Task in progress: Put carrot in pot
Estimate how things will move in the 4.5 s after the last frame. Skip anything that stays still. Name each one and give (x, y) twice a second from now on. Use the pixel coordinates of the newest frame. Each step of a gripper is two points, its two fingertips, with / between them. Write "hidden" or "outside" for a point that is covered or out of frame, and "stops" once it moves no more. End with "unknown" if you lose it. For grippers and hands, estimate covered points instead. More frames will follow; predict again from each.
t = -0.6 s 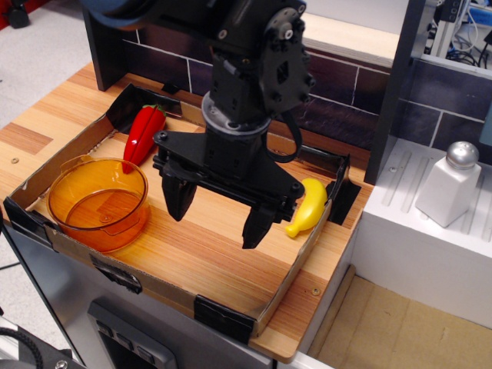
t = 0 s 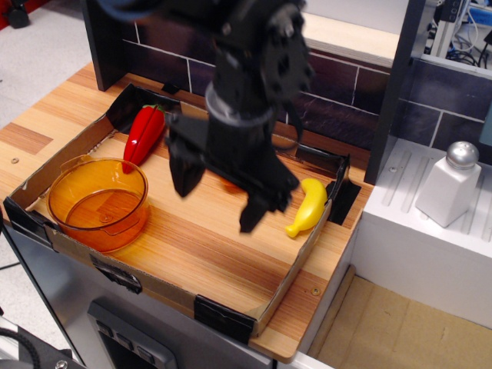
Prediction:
orange toy carrot: (247, 168) (247, 168) (247, 168) (247, 168) (250, 170) (211, 146) (151, 136) (103, 173) (110, 208) (117, 208)
black robot gripper: (183, 196)/(245, 232) (197, 186)/(247, 223) (212, 177)/(249, 213) (226, 167)/(250, 204) (233, 174)/(251, 202) (197, 146)/(216, 176) (140, 137)/(160, 167) (90, 163)/(109, 196) (84, 144)/(108, 184) (82, 108)/(112, 147)

